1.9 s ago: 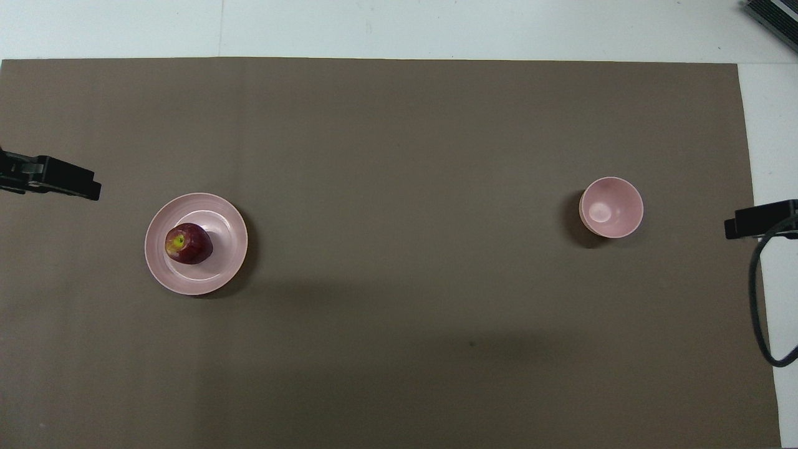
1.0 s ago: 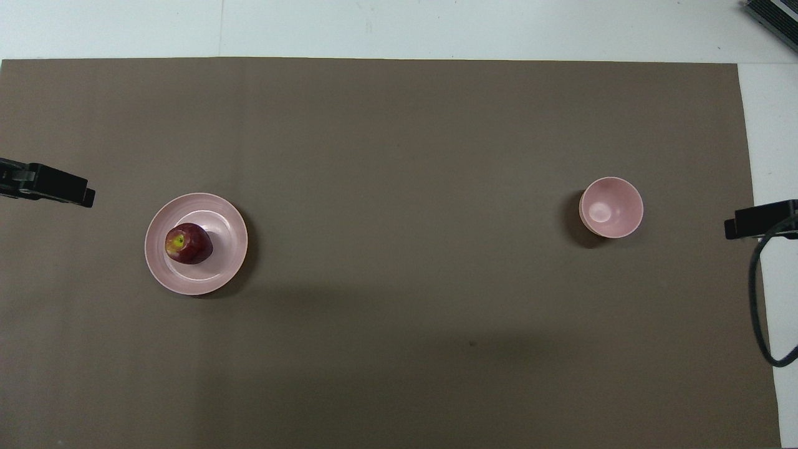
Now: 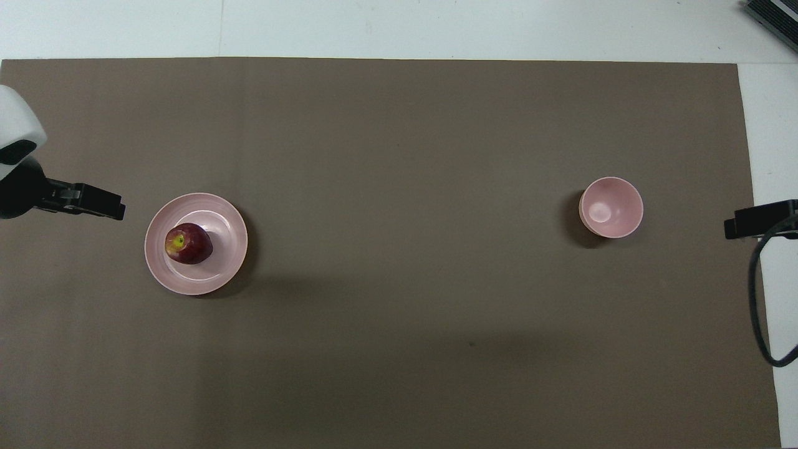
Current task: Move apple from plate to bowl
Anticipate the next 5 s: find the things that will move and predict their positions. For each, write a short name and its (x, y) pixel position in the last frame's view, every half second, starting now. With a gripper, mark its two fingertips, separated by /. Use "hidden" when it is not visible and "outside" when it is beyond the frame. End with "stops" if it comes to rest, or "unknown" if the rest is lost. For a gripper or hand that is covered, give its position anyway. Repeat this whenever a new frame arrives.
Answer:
red apple: (188, 243) (188, 243) (188, 243) (188, 243) (189, 243) (198, 238) (220, 218) (292, 229) (371, 250) (410, 259) (410, 243)
robot's left gripper: (118, 211)/(55, 205) (154, 222)/(100, 216) (188, 234)/(140, 229) (211, 243)/(166, 237) (214, 248)/(172, 242) (214, 238)/(176, 235) (234, 209)/(198, 216) (324, 226)/(287, 233) (402, 243)/(362, 253) (435, 248)/(399, 273) (432, 225)/(402, 261)
robot's right gripper: outside/(733, 230) outside/(725, 231) (700, 214)/(642, 213) (605, 220)/(558, 220) (565, 230)/(525, 224) (535, 232)/(503, 218) (517, 222)/(493, 199) (499, 220)/(483, 187) (499, 239)/(486, 203) (539, 242)/(536, 205) (534, 252)/(534, 236)

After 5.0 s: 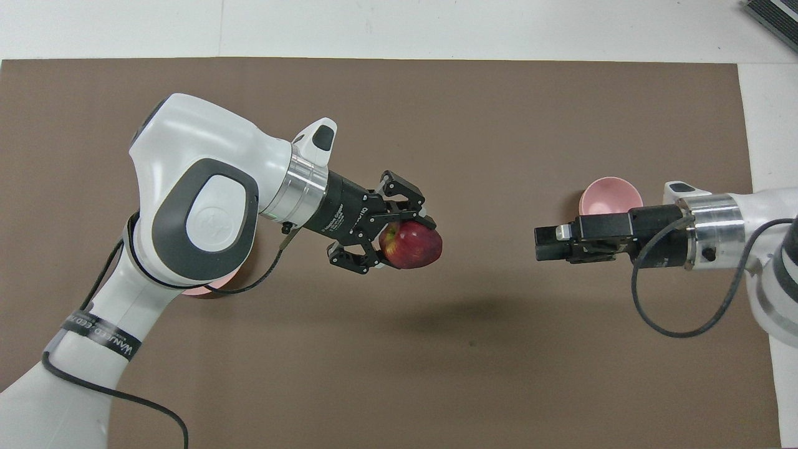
red apple: (410, 243) (430, 238) (463, 236) (484, 237) (491, 239) (498, 241) (566, 247) (623, 234) (645, 218) hidden hidden
robot's left gripper: (432, 226)/(402, 262) (448, 217)/(423, 262) (482, 212)/(463, 265) (494, 209)/(480, 263) (503, 213)/(489, 267) (506, 216)/(492, 270) (485, 209)/(466, 272) (427, 206)/(404, 259) (355, 217)/(318, 253) (275, 221)/(227, 234) (171, 236)/(113, 231)
robot's right gripper: (534, 252)/(534, 236) (500, 235)/(496, 222) (488, 237)/(483, 222) (479, 242)/(475, 223) (477, 243)/(473, 220) (480, 247)/(476, 222) (553, 255)/(547, 234) (638, 244)/(610, 237) (666, 206)/(624, 212) (648, 195)/(605, 207) (638, 198)/(597, 208)

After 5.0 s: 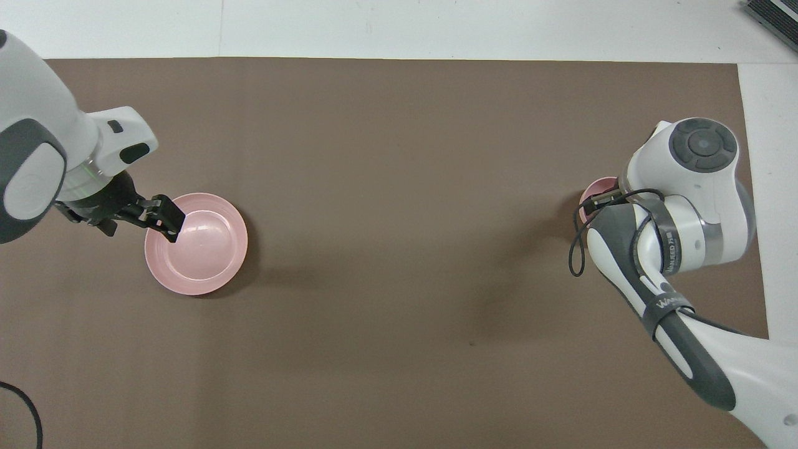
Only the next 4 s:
robot's left gripper: (172, 236)/(113, 230) (115, 245)/(44, 238) (89, 254)/(16, 251) (80, 256)/(5, 254) (94, 261)/(19, 257) (67, 255)/outside (66, 232)/outside stops
robot's right gripper: (638, 198)/(597, 208) (635, 200)/(595, 210) (639, 197)/(593, 208) (658, 181)/(607, 186) (745, 207)/(677, 211) outside/(733, 246) (797, 243)/(722, 247) stops

